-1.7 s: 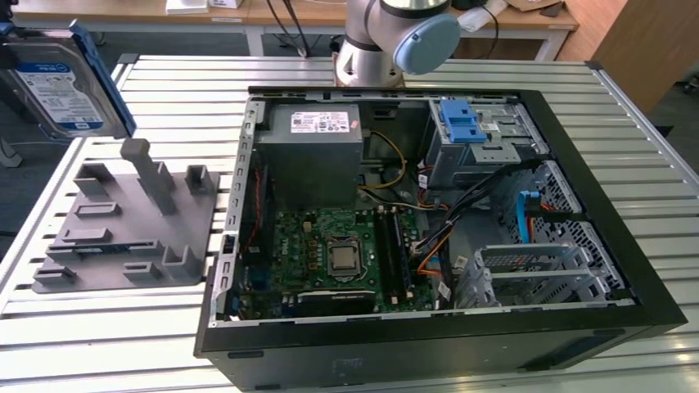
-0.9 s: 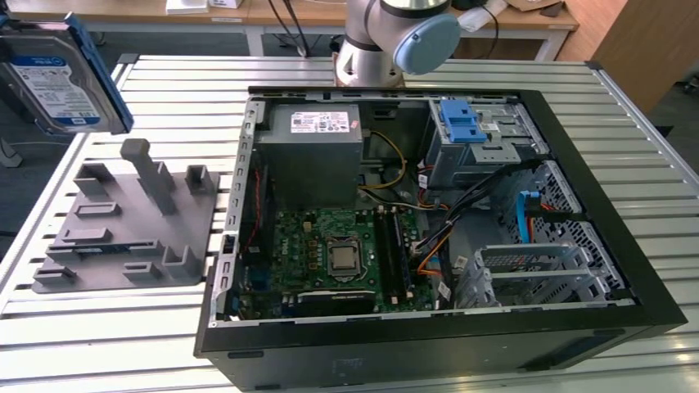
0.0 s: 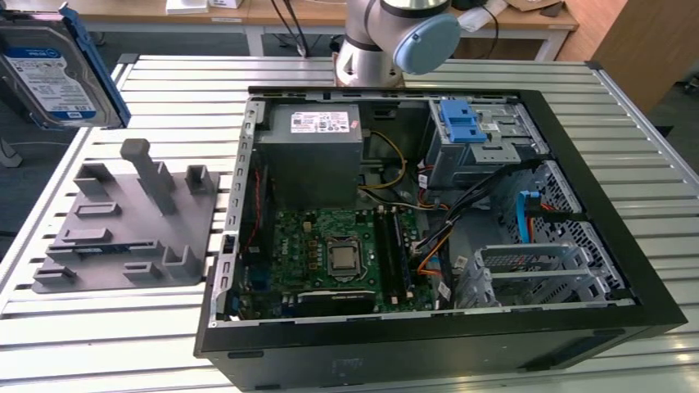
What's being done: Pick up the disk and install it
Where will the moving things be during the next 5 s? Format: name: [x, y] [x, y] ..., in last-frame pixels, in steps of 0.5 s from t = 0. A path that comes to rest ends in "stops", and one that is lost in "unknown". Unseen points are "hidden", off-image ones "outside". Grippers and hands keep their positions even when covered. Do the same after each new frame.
hard disk in blue caddy: [55, 71] [53, 69] [52, 67] [51, 66] [49, 63] [47, 58] [45, 54] [43, 49] [40, 45] [38, 42] [35, 36]

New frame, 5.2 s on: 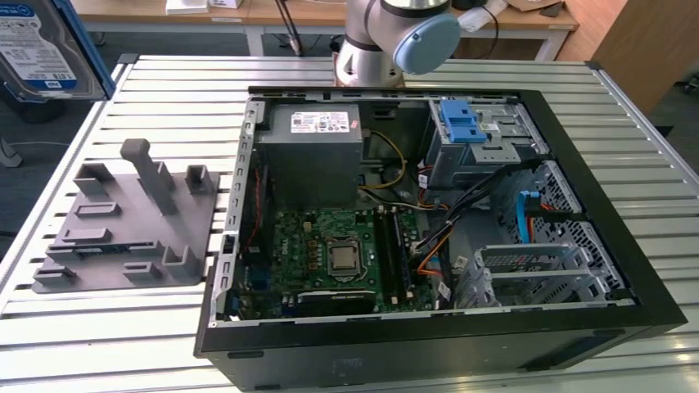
hard disk in blue caddy: [34, 34] [31, 28] [27, 21] [25, 17] [25, 17] [26, 16] [27, 15] stops

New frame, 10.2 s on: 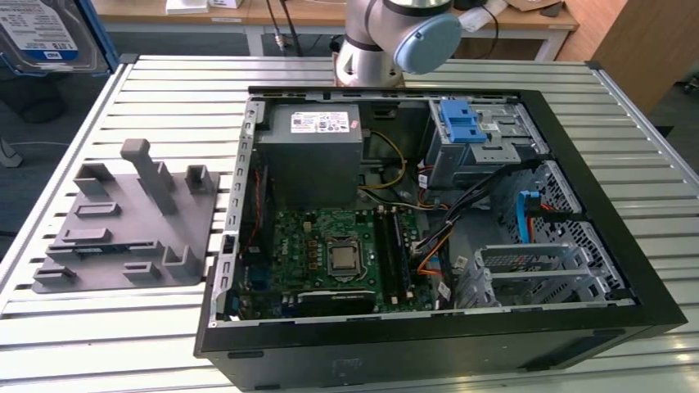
hard disk in blue caddy: [34, 5] [36, 5] [37, 5] [39, 5] [41, 5] [45, 5] [48, 5] [49, 6] [48, 7] [56, 8] [65, 8]

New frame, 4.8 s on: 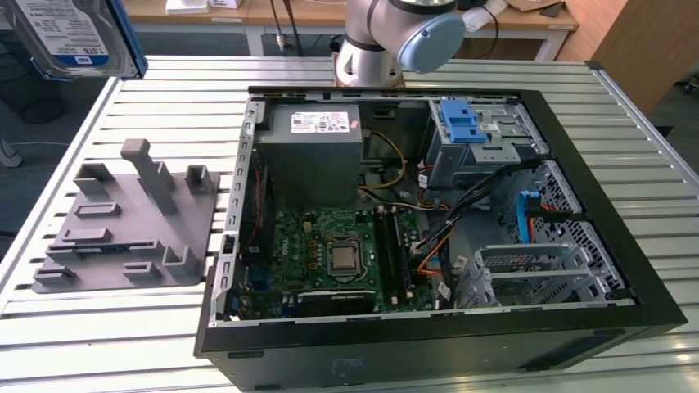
hard disk in blue caddy: [62, 8] [69, 8] [73, 10] [71, 13] [72, 15] [79, 17] [87, 17] [93, 18] [96, 18] [97, 21] [96, 24]

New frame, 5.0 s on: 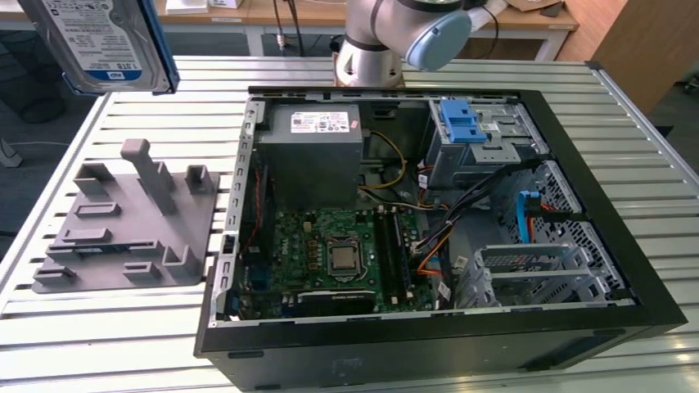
hard disk in blue caddy: [96, 24] [105, 25] [111, 26] [112, 28] [113, 30] [115, 33] [124, 33] [133, 34] [140, 35] [146, 36] [153, 38]

